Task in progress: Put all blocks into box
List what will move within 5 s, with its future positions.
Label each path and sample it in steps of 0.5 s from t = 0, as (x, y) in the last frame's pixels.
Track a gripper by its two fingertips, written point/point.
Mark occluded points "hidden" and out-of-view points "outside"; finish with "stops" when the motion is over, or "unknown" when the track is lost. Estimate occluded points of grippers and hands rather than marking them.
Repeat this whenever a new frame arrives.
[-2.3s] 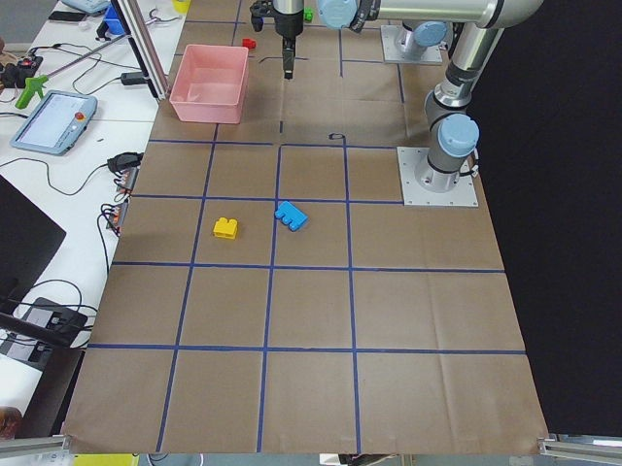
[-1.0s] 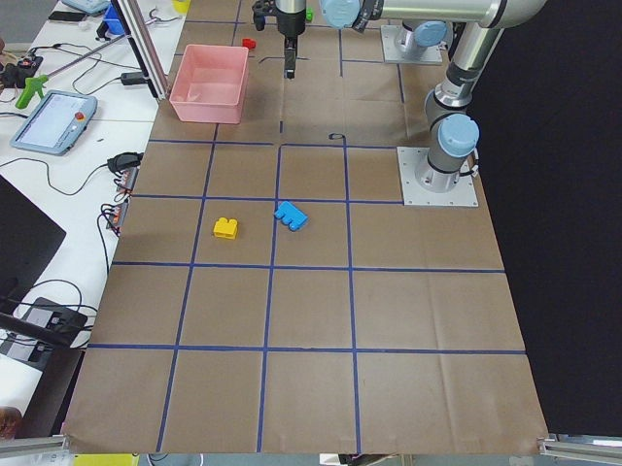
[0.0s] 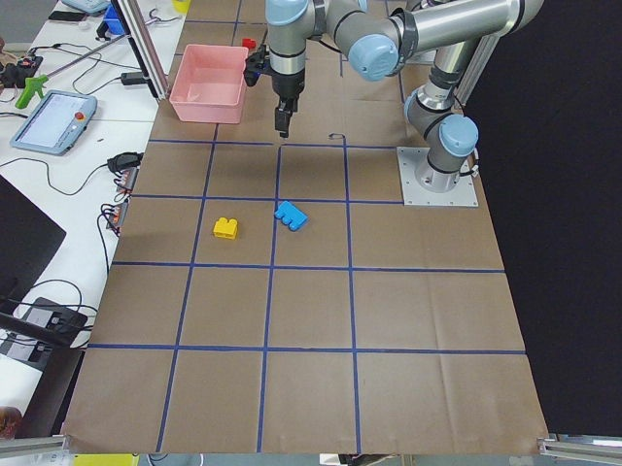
blue block: (291, 216) (291, 216) (291, 216) (291, 216) (291, 216) (291, 215) (292, 215) (294, 215) (294, 214) (275, 202) (255, 191)
robot's left gripper: (285, 136)/(293, 113) (291, 166)/(313, 145) (291, 194)/(312, 176) (284, 217)/(304, 200) (277, 223)/(296, 207) (280, 222)/(299, 206) (283, 222)/(300, 207) (286, 220)/(295, 213) (286, 218)/(289, 216) (281, 217)/(283, 216) (250, 199)/(252, 197)
robot's right gripper: outside outside outside outside outside outside (307, 8)/outside (307, 12)/(307, 3) (306, 15)/(306, 5) (304, 17)/(305, 7) (307, 21)/(307, 11)

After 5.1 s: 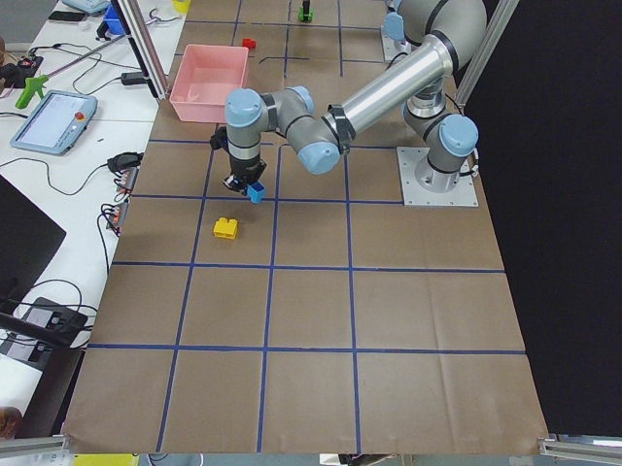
blue block: (253, 189) (237, 143) (222, 96) hidden hidden hidden hidden hidden hidden hidden hidden
green block: (305, 15) (304, 12) (303, 9) hidden hidden hidden hidden (224, 46) (224, 65) (221, 83) (216, 94)
robot's left gripper: (245, 193)/(247, 192) (216, 141)/(218, 139) (215, 97)/(216, 96) (214, 81)/(214, 79) (215, 88)/(215, 83) (211, 89)/(212, 72) (203, 103)/(205, 83) (196, 145)/(204, 124) (212, 201)/(221, 176) (224, 223)/(231, 198) (221, 231)/(228, 207)
robot's right gripper: (308, 21)/(308, 11) (307, 21)/(308, 12) (306, 19)/(306, 12) (303, 7)/outside outside outside (247, 14)/(245, 11) (227, 46)/(225, 44) (222, 55)/(220, 52) (216, 44)/(212, 40) (223, 27)/(218, 17)

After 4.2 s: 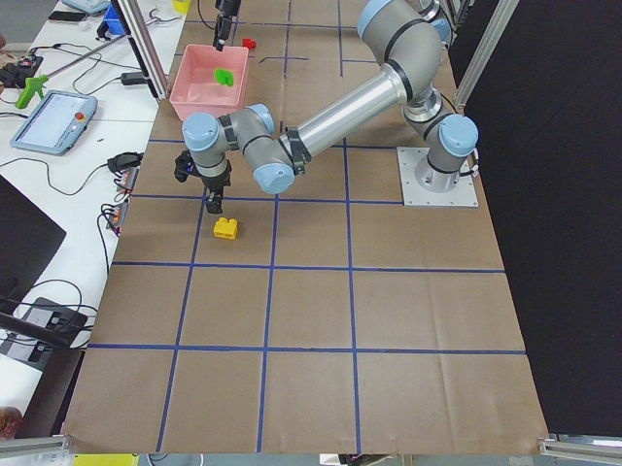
yellow block: (225, 228) (225, 228) (225, 228) (225, 228) (225, 229) (224, 230) (221, 228) (219, 226) (214, 168) (209, 110) (213, 88)
green block: (224, 77) (219, 87) (214, 98) stops
robot's left gripper: (220, 212)/(228, 187) (223, 227)/(230, 202) (222, 233)/(229, 209) (227, 243)/(233, 220) (226, 242)/(231, 220) (226, 241)/(231, 221) (227, 239)/(231, 224) (220, 234)/(225, 218) (201, 186)/(207, 172) (204, 114)/(206, 102) (223, 76)/(223, 63)
robot's right gripper: (220, 51)/(217, 47) (215, 41)/(210, 34) (232, 15)/(228, 4) (245, 5)/outside (253, 22)/(252, 9) (260, 39)/(261, 27) (255, 44)/(256, 32) (251, 49)/(252, 36) (251, 50)/(252, 39) (252, 50)/(253, 44) (252, 40)/(252, 36)

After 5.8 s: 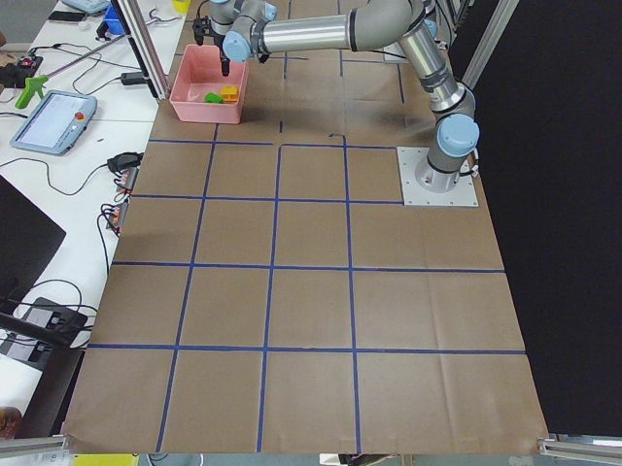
red block: hidden hidden hidden (209, 40) (207, 53) (205, 65) stops
robot's left gripper: (226, 75)/(225, 58) (213, 81)/(215, 61) (229, 95)/(233, 73) (273, 87)/(276, 65) (285, 77)/(289, 58) stops
robot's right gripper: (256, 11)/(255, 6) outside (234, 18)/(235, 16) (211, 46)/(212, 44) (212, 49)/(212, 43) (220, 27)/(221, 21) outside outside outside stops

